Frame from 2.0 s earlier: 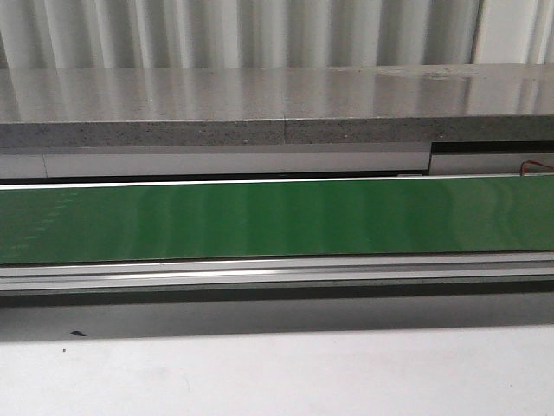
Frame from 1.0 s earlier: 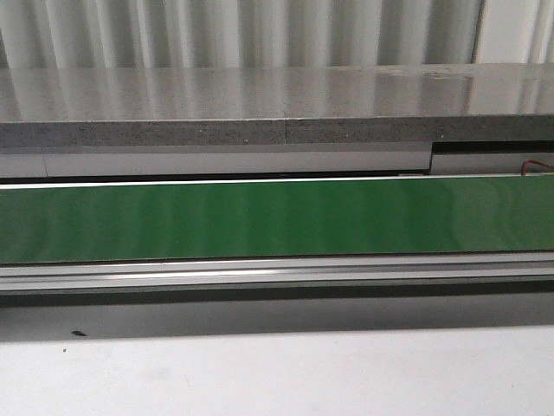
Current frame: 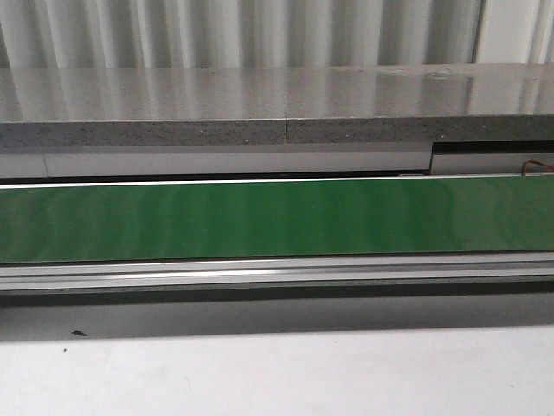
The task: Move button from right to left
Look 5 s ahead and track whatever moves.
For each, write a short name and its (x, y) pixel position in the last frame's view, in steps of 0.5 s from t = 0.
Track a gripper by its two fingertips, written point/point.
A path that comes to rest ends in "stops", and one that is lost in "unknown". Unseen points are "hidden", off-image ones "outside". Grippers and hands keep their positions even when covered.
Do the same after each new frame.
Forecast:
push button with orange cap and blue base: hidden hidden hidden hidden hidden hidden hidden hidden (552, 118) (552, 170) (529, 185)
robot's right gripper: outside outside outside outside outside outside outside outside outside outside (550, 145)/outside

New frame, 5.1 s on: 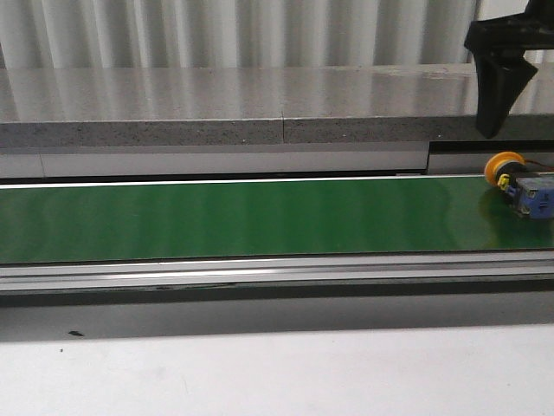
push button with orange cap and blue base: (523, 185) (484, 187) (445, 188) (405, 189) (366, 190) (327, 191) (286, 192) (248, 193) (208, 194) (167, 195) (134, 193)
robot's left gripper: outside outside outside outside outside outside outside outside outside/(68, 118) (89, 205)/(172, 193) (105, 252)/(176, 244)
robot's right gripper: (541, 132)/outside outside outside stops

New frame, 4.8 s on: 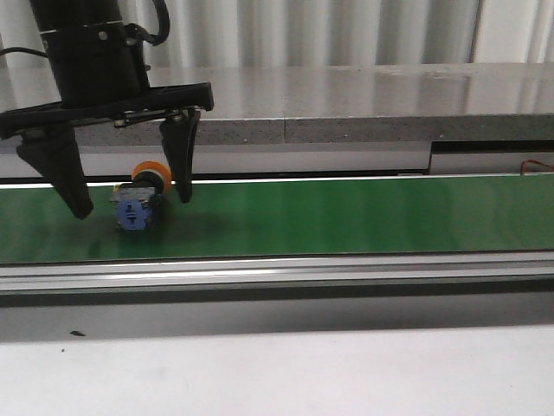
push button with orange cap and blue base: (141, 196) (124, 188) (70, 117) hidden hidden hidden hidden hidden hidden hidden hidden
robot's left gripper: (99, 243)/(180, 233) (104, 245)/(143, 243) (61, 160)/(99, 159) outside outside outside outside outside outside outside outside

